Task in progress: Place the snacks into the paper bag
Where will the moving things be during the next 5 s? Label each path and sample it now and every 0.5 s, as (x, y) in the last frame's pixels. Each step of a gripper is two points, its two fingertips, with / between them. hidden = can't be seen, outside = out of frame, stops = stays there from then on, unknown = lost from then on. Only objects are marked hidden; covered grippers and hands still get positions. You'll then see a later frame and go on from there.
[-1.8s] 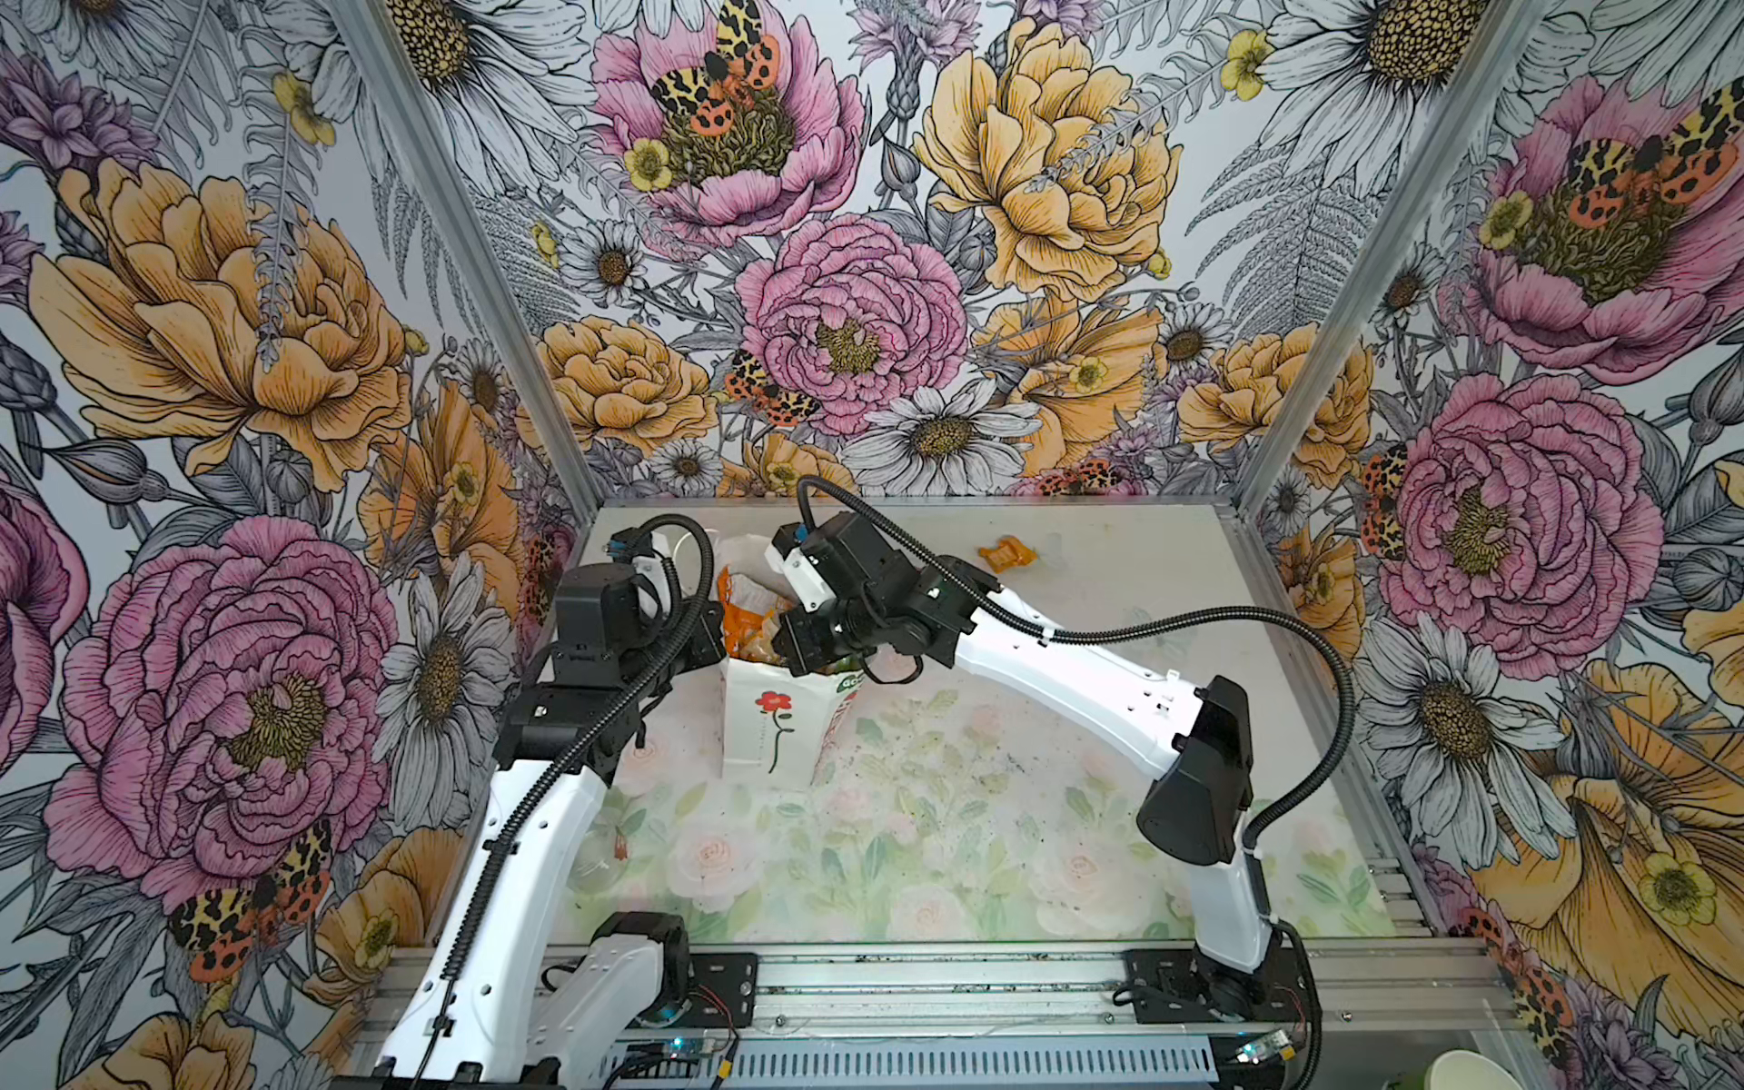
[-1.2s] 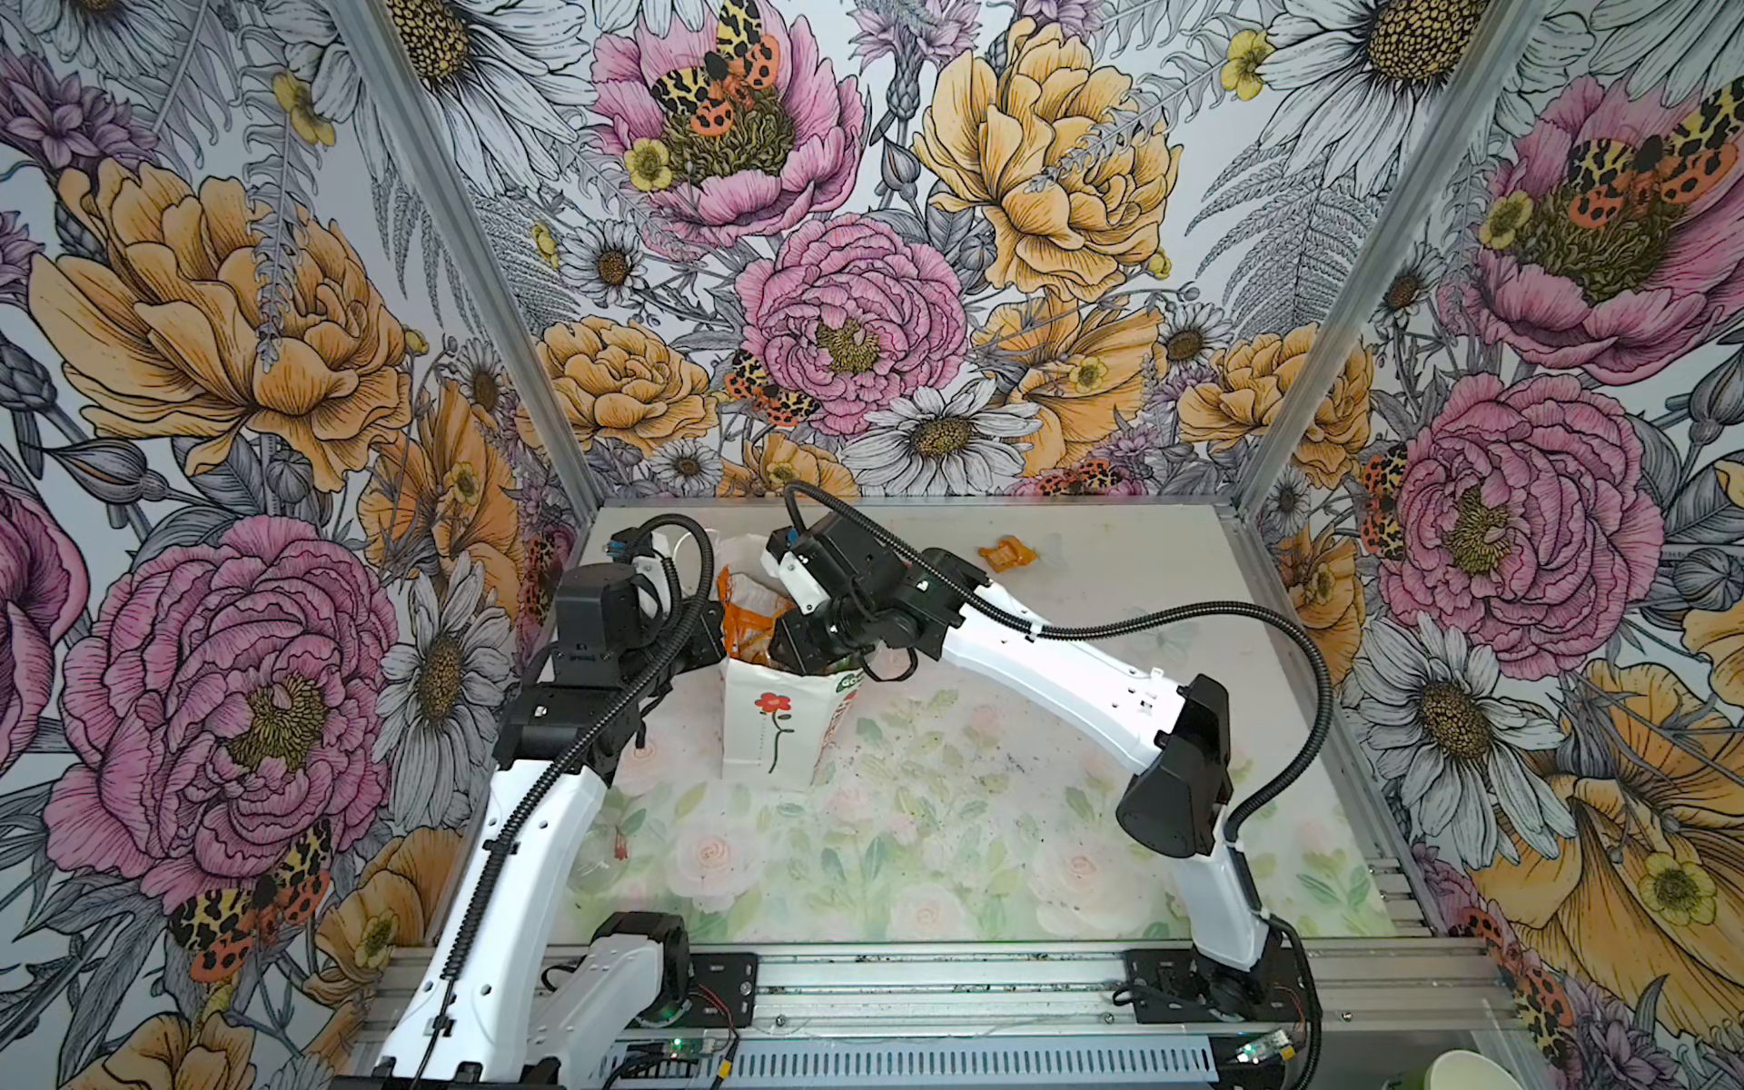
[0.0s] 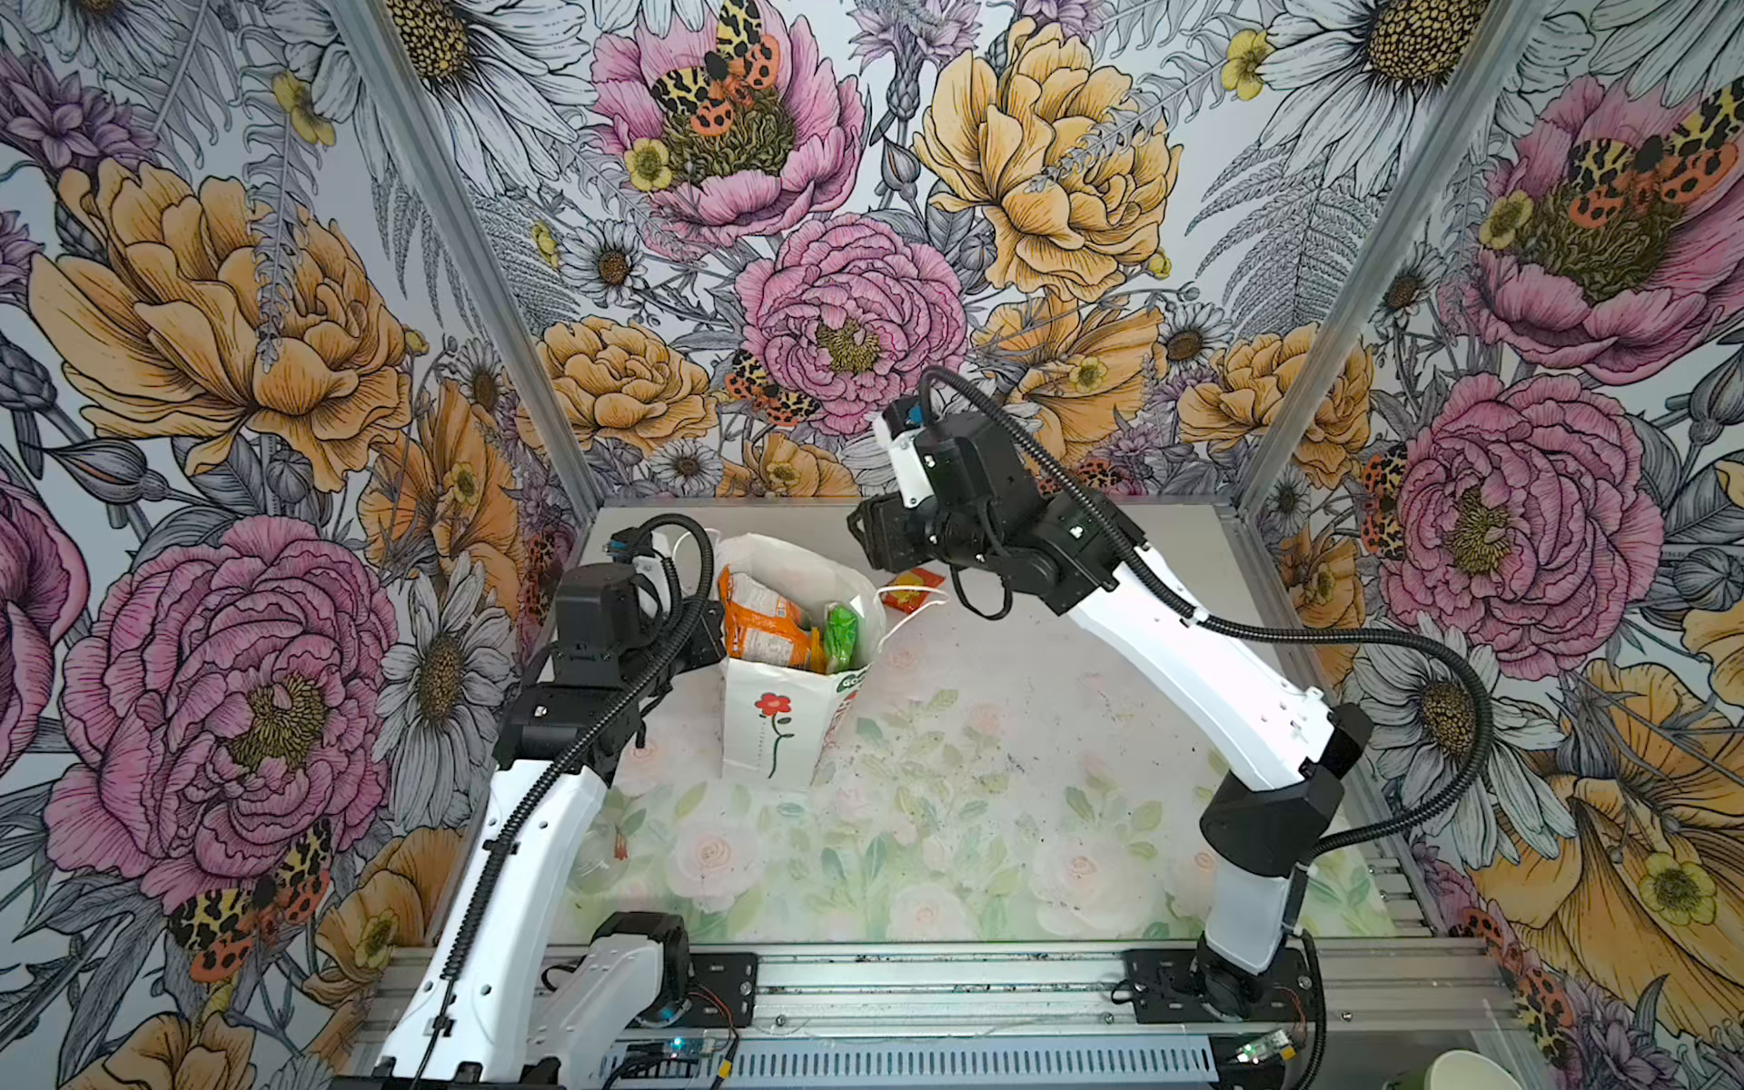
red and yellow snack packet: (910, 586) (910, 586) (910, 586) (910, 586) (907, 586) (906, 587) (912, 589) (926, 580) (947, 556) (942, 529) (883, 535)
robot's right gripper: (855, 520)/(901, 506) (1002, 491)/(1045, 512) (955, 532)/(993, 555) (922, 554)/(960, 577) (902, 569)/(934, 587) (914, 580)/(926, 587) (921, 586)/(924, 588) (933, 570)/(936, 572) (957, 539)/(960, 540) (957, 514)/(959, 515) (904, 493)/(907, 493)

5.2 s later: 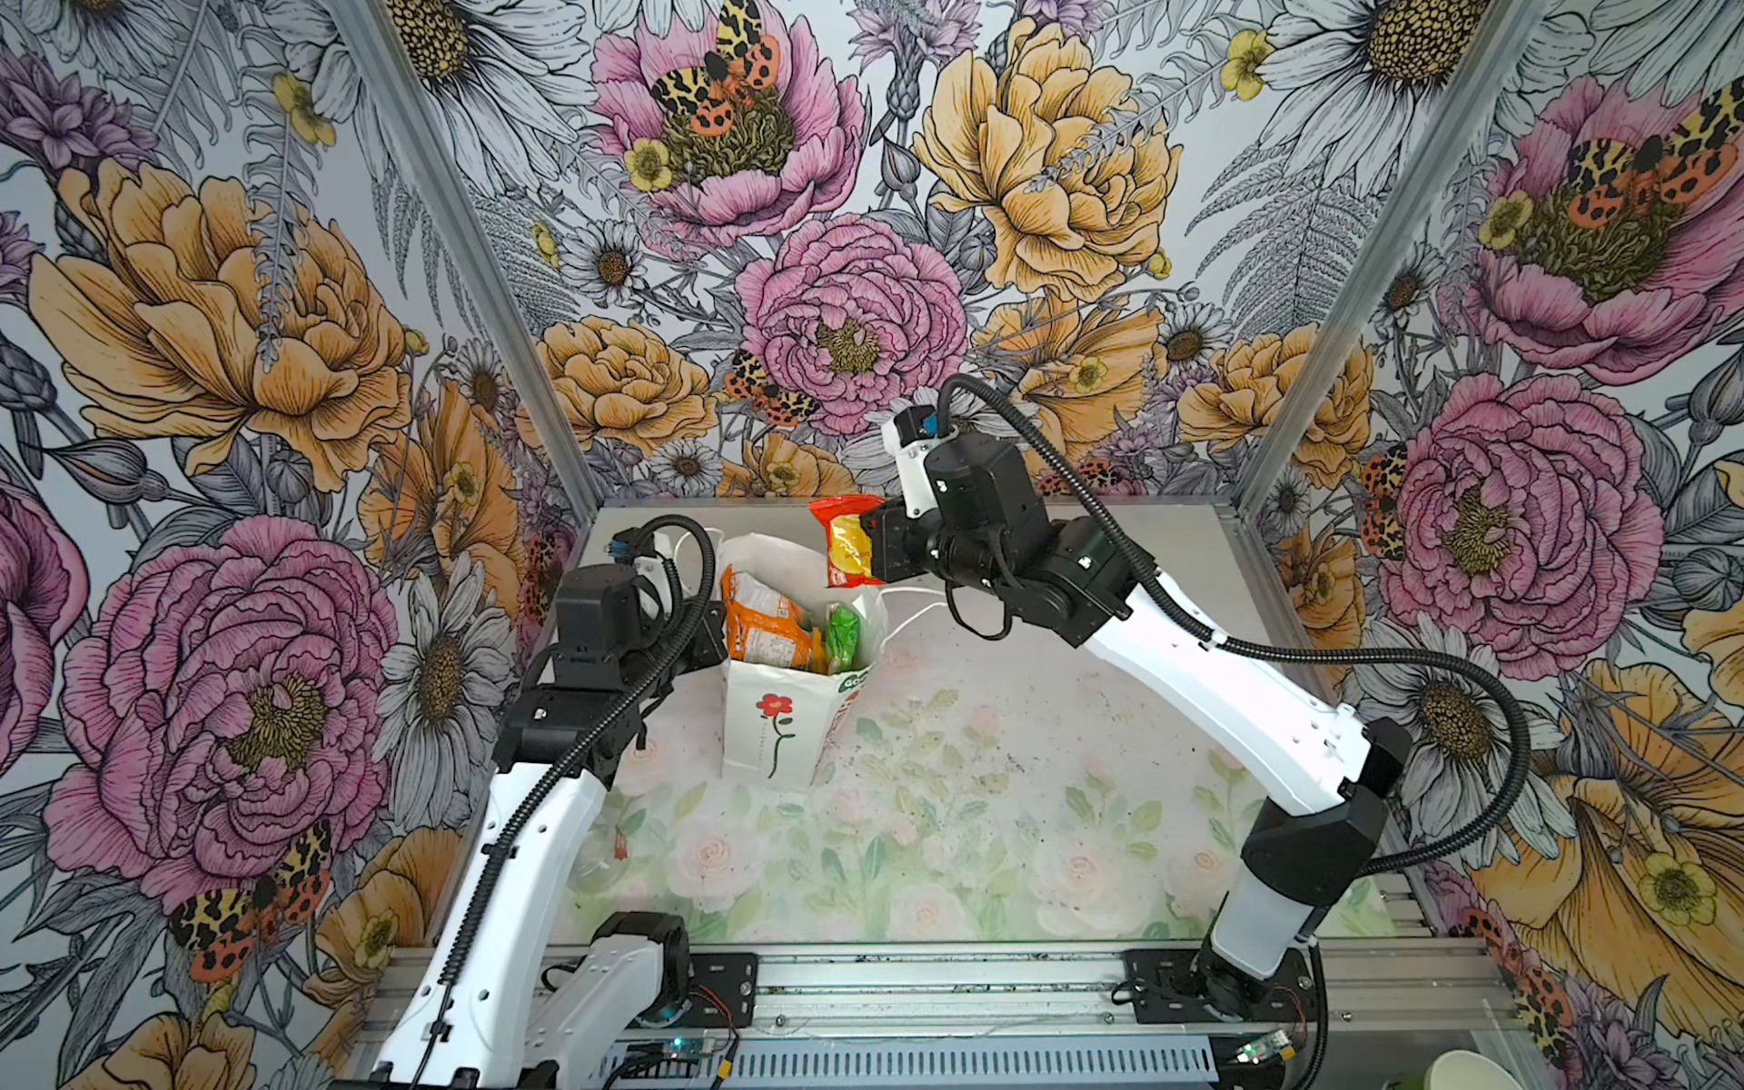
red and yellow snack packet: (850, 542) (804, 593) (772, 642) (766, 658) (768, 669) (768, 676) hidden hidden hidden hidden hidden
robot's right gripper: (867, 517)/(870, 516) (813, 573)/(816, 571) (784, 635)/(787, 633) (772, 670)/(774, 668) (779, 671)/(781, 669) (772, 677)/(786, 665) (768, 669)/(801, 643) (802, 601)/(848, 569) (938, 518)/(1002, 497) (1041, 508)/(1088, 527) (1021, 522)/(1051, 546)

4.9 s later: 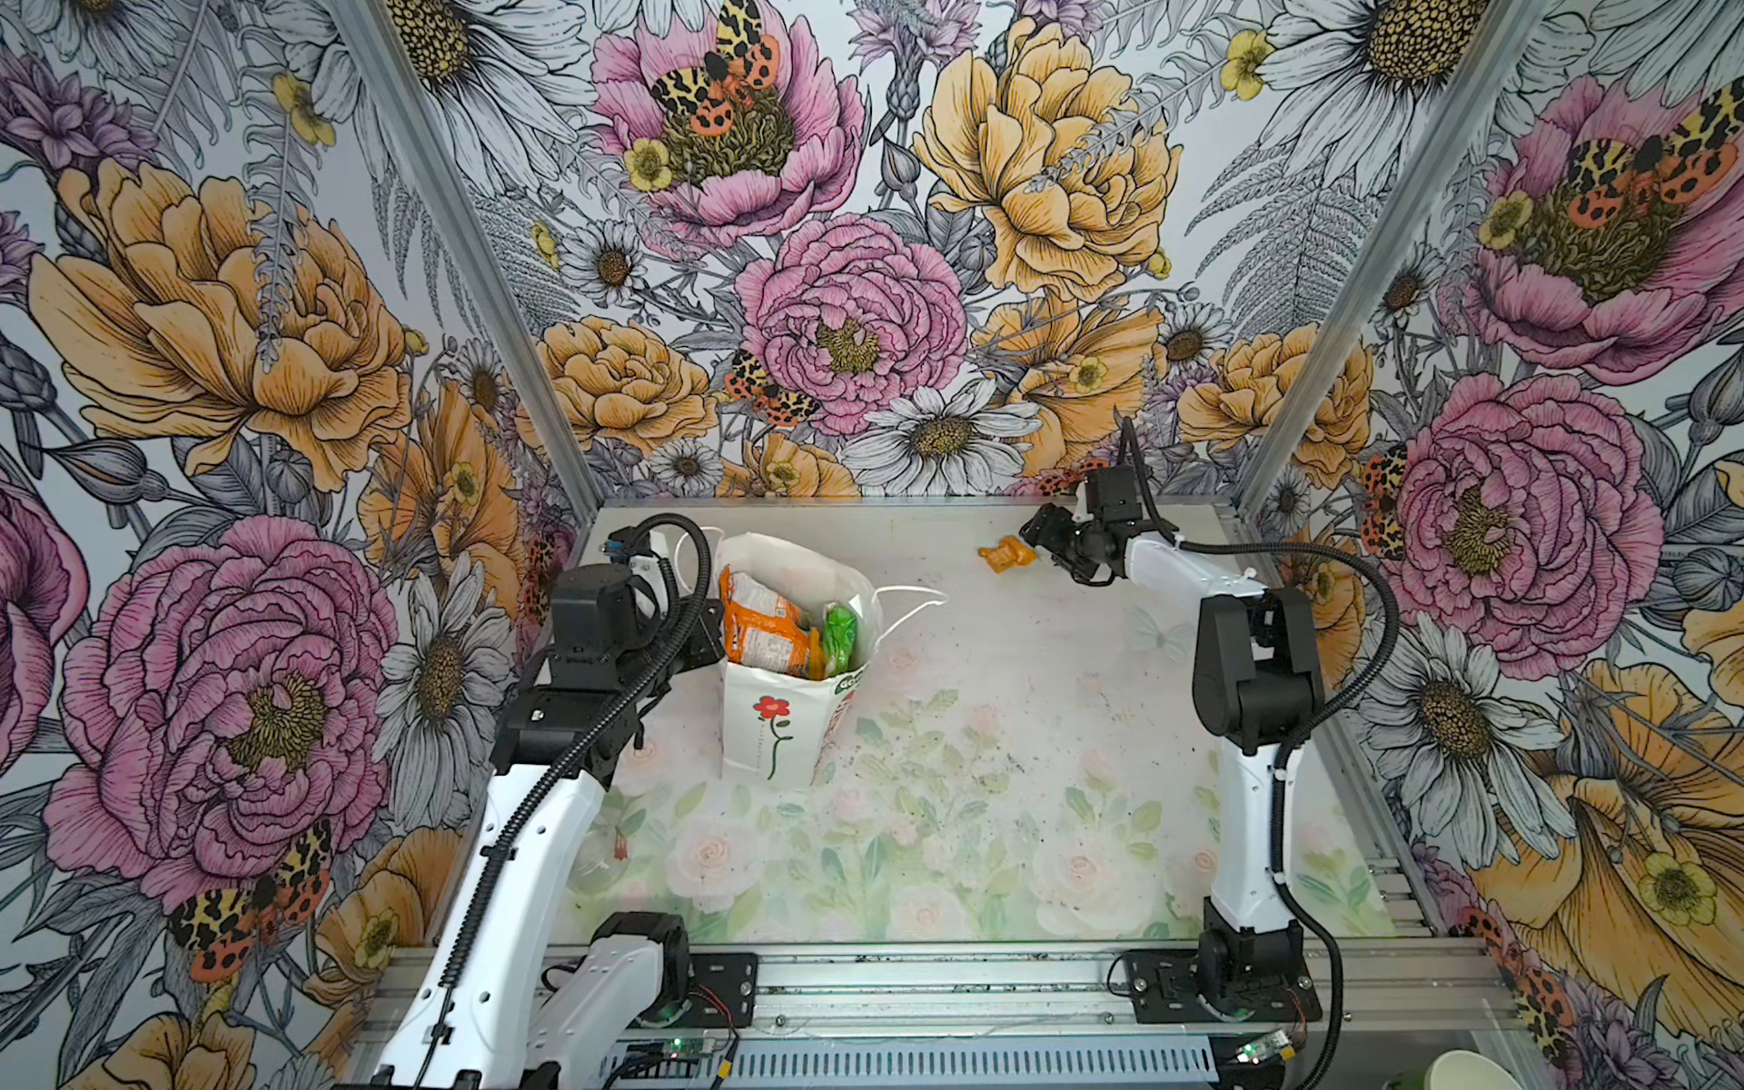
small orange snack packet: (1008, 553) (1008, 553) (1008, 553) (1008, 553) (1004, 573) (1009, 598) (1002, 566) (941, 494) (818, 532) (766, 589) (756, 621)
robot's right gripper: (1023, 530)/(1057, 554) (1025, 520)/(1052, 543) (1017, 530)/(1038, 549) (1013, 547)/(1021, 553) (1015, 565)/(1016, 565) (1024, 601)/(1025, 602) (1024, 567)/(1025, 567) (980, 477)/(981, 477) (826, 503)/(828, 503) (780, 562)/(782, 561) (767, 586)/(768, 585)

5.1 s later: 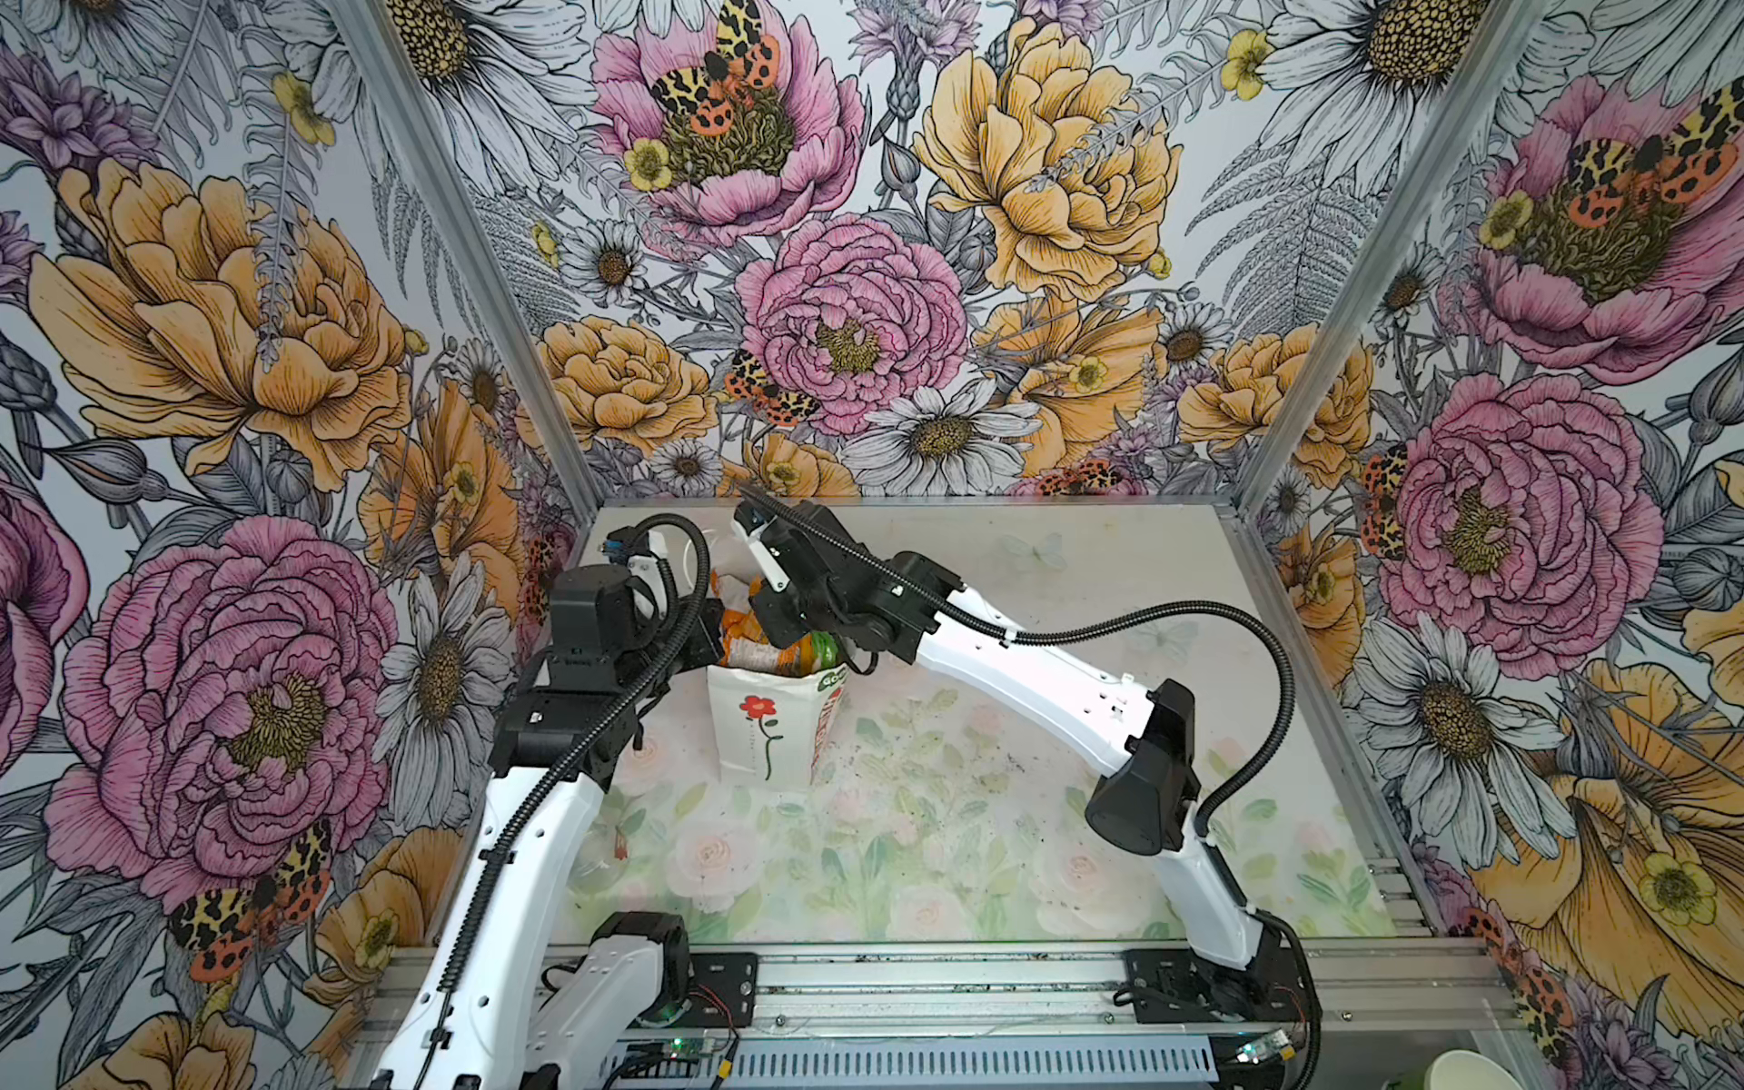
white paper bag with red flower: (777, 657) (777, 657) (777, 657) (777, 657) (777, 657) (777, 657) (777, 657) (780, 656) (807, 651) (923, 634) (985, 623)
small orange snack packet: (755, 627) (766, 640) (785, 643) (791, 643) (793, 643) (793, 643) (793, 643) (797, 643) (825, 645) (937, 619) (998, 609)
green snack packet: (820, 646) (820, 646) (828, 638) (828, 636) (828, 635) (828, 635) (826, 635) (829, 636) (852, 641) (959, 613) (1019, 601)
robot's left gripper: (717, 606)/(721, 605) (717, 606)/(721, 605) (717, 606)/(721, 605) (717, 606)/(721, 605) (717, 606)/(720, 605) (717, 606)/(720, 605) (717, 606)/(720, 605) (717, 605)/(720, 604) (737, 596)/(737, 596) (878, 579)/(878, 579) (936, 557)/(936, 557)
robot's right gripper: (766, 590)/(767, 589) (750, 598)/(771, 584) (750, 589)/(786, 566) (878, 541)/(921, 527) (916, 592)/(958, 585) (847, 598)/(889, 585) (845, 600)/(877, 589) (848, 610)/(859, 605) (863, 604)/(865, 604) (988, 568)/(990, 568) (1032, 566)/(1034, 566)

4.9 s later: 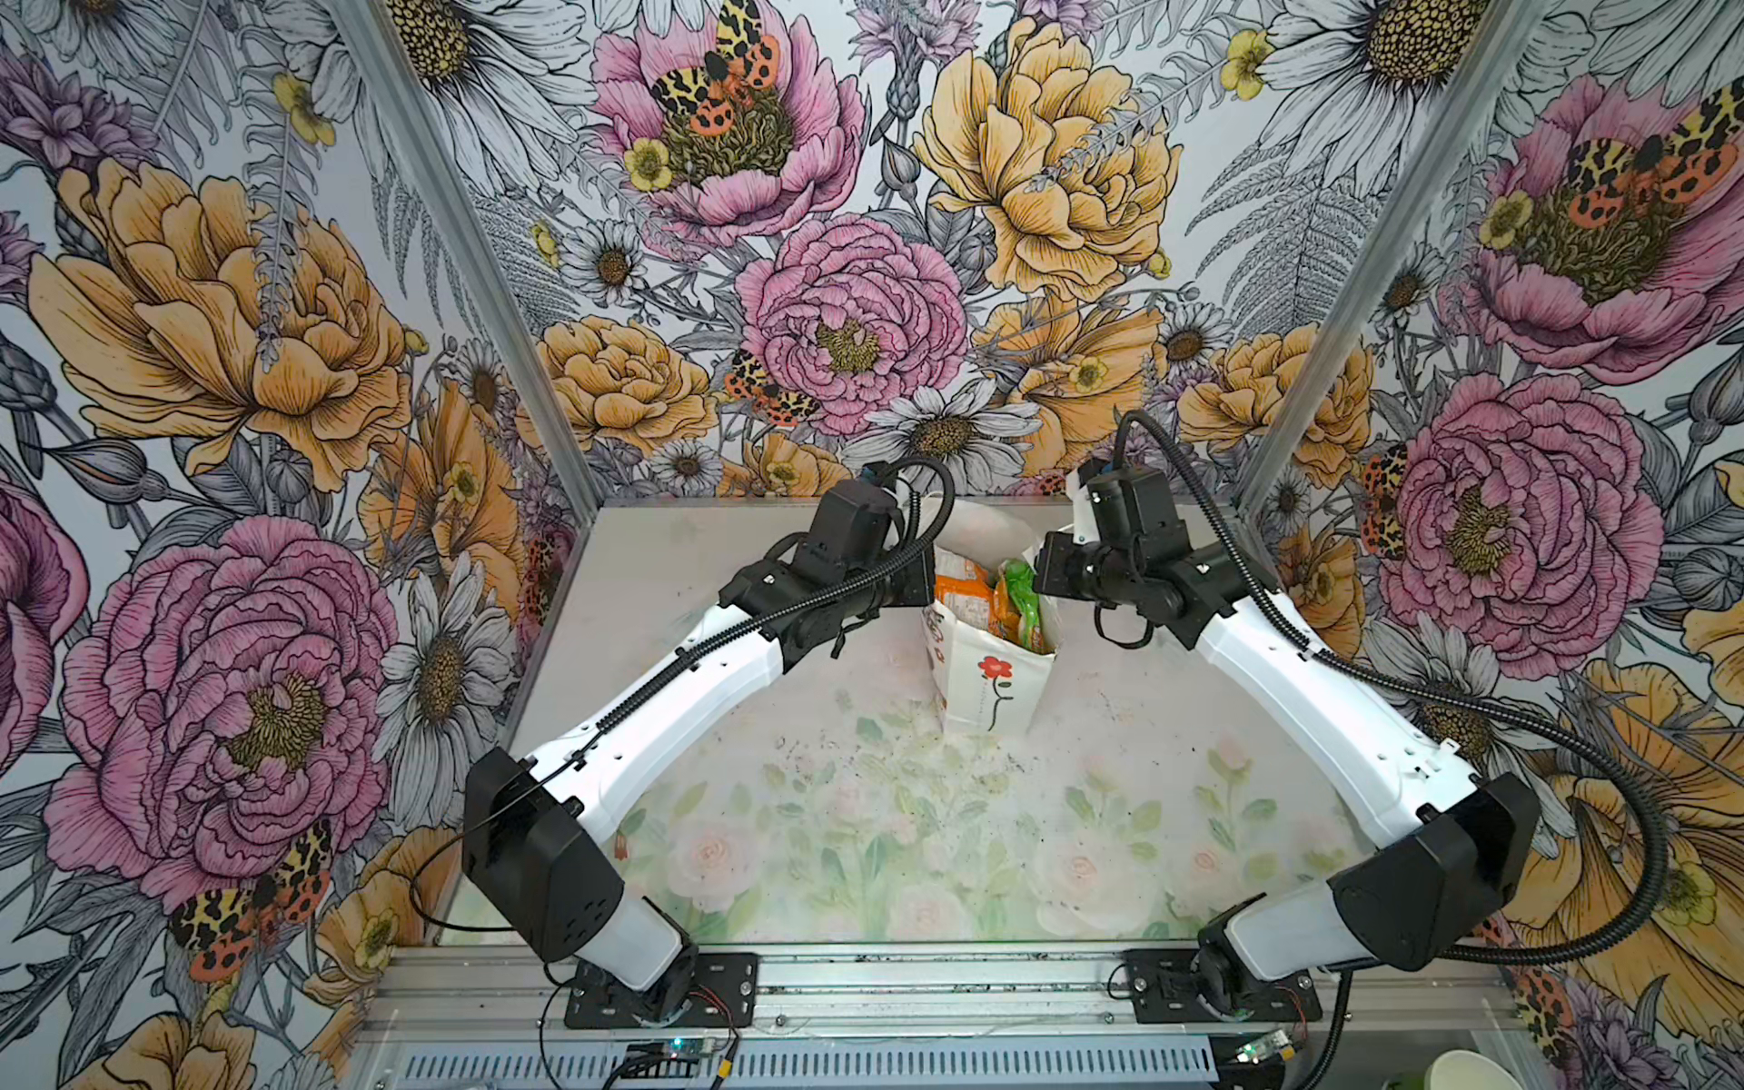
robot's left gripper: (931, 561)/(931, 561) (935, 559)/(936, 559) (912, 559)/(917, 558) (883, 555)/(919, 550) (846, 575)/(911, 569) (845, 584)/(911, 579) (843, 583)/(910, 579) (836, 583)/(903, 578) (767, 583)/(839, 574) (647, 644)/(717, 612) (623, 654)/(690, 630)
robot's right gripper: (1035, 561)/(1036, 562) (1020, 562)/(1021, 563) (1017, 554)/(1039, 559) (1021, 562)/(1052, 569) (1024, 579)/(1068, 587) (1031, 578)/(1081, 585) (1027, 594)/(1089, 590) (1051, 589)/(1118, 584) (1069, 616)/(1137, 611) (1177, 642)/(1252, 669) (1171, 658)/(1246, 677)

